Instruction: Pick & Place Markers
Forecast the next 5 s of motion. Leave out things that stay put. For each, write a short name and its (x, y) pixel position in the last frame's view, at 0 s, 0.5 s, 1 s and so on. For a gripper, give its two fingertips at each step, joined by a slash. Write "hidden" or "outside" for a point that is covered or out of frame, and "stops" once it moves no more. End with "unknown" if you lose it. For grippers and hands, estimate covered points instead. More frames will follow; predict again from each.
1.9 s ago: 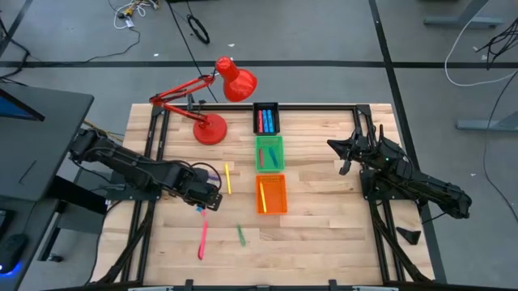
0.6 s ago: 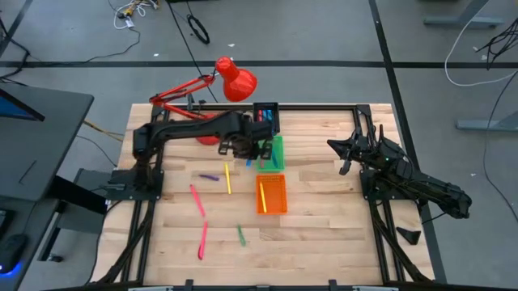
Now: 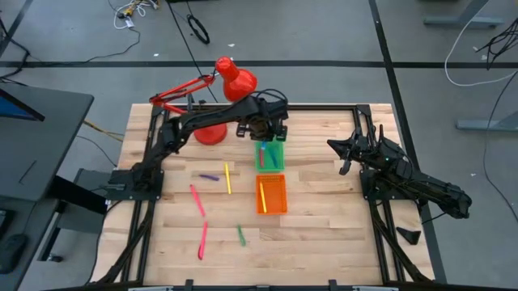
blue marker: (264, 137) (263, 129) (265, 125) (266, 123) stops
robot's left gripper: (263, 140)/(266, 140) (260, 129)/(263, 129) (261, 117)/(264, 117) (261, 119)/(264, 119) (260, 120)/(267, 120) (258, 120)/(268, 120) (262, 121)/(272, 124) (271, 123)/(279, 130) (274, 134)/(280, 143) (279, 151)/(284, 161) (276, 160)/(280, 171)

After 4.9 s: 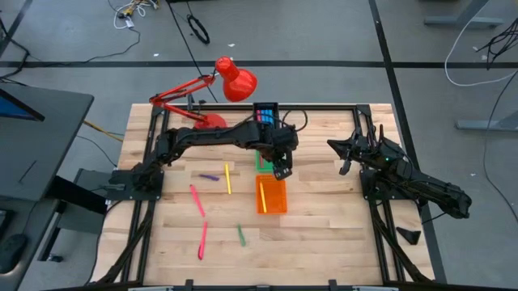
robot's left gripper: (280, 156)/(285, 166) (255, 164)/(259, 174) (225, 170)/(231, 178) (204, 180)/(213, 185) (203, 176)/(209, 184) (203, 164)/(204, 175) (203, 167)/(198, 178) (201, 168)/(197, 178) (208, 172)/(204, 182) (206, 176)/(205, 181) (205, 178)/(205, 179)

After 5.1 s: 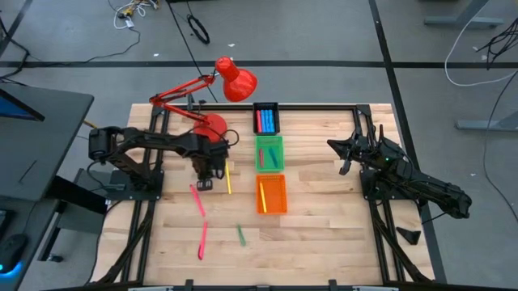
short purple marker: hidden hidden hidden (219, 189) (237, 169) (247, 163) (257, 157) (266, 153) stops
robot's left gripper: (208, 177)/(208, 178) (214, 178)/(215, 180) (215, 190)/(217, 191) (217, 191)/(219, 191) (238, 168)/(240, 168) (260, 150)/(261, 150) (263, 147)/(265, 147) (265, 156)/(266, 156) (264, 155)/(270, 155) (265, 158)/(274, 158) (267, 150)/(276, 152)

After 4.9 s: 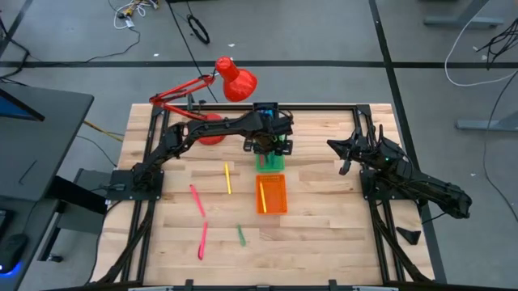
robot's left gripper: (266, 154)/(276, 155) (268, 147)/(274, 154) (264, 154)/(261, 165) (257, 179)/(247, 186) (253, 203)/(242, 209) (249, 223)/(237, 228) (250, 225)/(238, 229) (249, 225)/(238, 229) (245, 228)/(235, 231) (246, 230)/(235, 234) (241, 233)/(239, 233)

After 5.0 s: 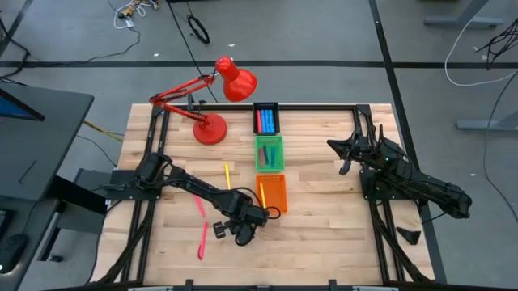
short green marker: hidden hidden hidden hidden hidden hidden (240, 178) (258, 158) (264, 152) (268, 152) (270, 155)
robot's left gripper: (241, 233)/(239, 233) (241, 228)/(240, 229) (243, 214)/(241, 215) (236, 206)/(236, 208) (236, 202)/(238, 203) (237, 201)/(238, 201) (240, 180)/(241, 181) (254, 158)/(256, 158) (263, 148)/(264, 149) (265, 153)/(267, 154) (267, 156)/(269, 156)

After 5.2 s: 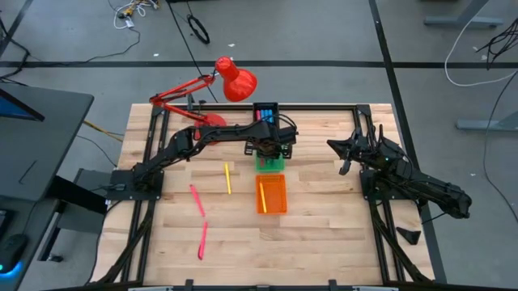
robot's left gripper: (266, 155)/(270, 156) (264, 154)/(273, 155) (274, 150)/(284, 153) (250, 151)/(258, 153) (223, 164)/(232, 166) (216, 176)/(225, 177) (220, 175)/(230, 176) (221, 176)/(229, 177) (225, 180)/(231, 181) (229, 181)/(230, 181) (227, 186)/(228, 186)

